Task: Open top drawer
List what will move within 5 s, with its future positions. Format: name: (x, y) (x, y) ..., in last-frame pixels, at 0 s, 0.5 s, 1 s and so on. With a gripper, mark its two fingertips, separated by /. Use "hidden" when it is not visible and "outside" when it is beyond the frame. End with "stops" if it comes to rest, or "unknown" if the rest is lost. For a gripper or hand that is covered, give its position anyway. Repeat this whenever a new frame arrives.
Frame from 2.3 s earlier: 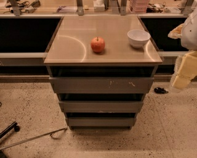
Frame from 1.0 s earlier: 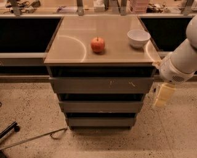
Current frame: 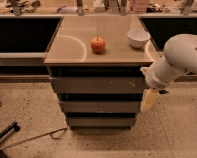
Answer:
grey top drawer: (102, 82) (102, 82) (102, 82) (102, 82) (102, 82) (102, 82) (102, 82) (102, 83) (102, 85) (102, 87) (102, 88)
robot gripper with yellow fingers: (140, 69)/(143, 110) (132, 70)/(137, 110) (131, 71)/(137, 108) (126, 69)/(132, 104) (120, 68)/(127, 101) (119, 71)/(127, 103) (120, 74)/(128, 106) (121, 76)/(130, 110) (121, 79)/(131, 113) (120, 82)/(131, 116) (118, 87)/(131, 122)

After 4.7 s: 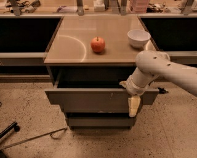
grey top drawer: (102, 88) (102, 89) (102, 91) (102, 94) (102, 95) (102, 97) (102, 97) (102, 98) (102, 99) (102, 100) (102, 102)
robot gripper with yellow fingers: (120, 83)/(132, 117) (117, 88)/(131, 125) (115, 94)/(130, 133) (109, 100)/(126, 140) (109, 101)/(127, 142) (109, 104)/(128, 147) (109, 104)/(128, 147) (108, 107)/(129, 151) (108, 109)/(130, 154) (108, 112)/(132, 157) (109, 116)/(134, 157)

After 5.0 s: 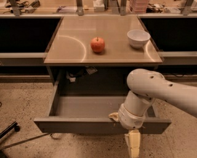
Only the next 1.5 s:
grey top drawer: (102, 102) (102, 105) (102, 107) (102, 108)
robot gripper with yellow fingers: (109, 116)/(134, 157) (110, 119)/(136, 157) (110, 123)/(138, 157) (109, 127)/(138, 157)

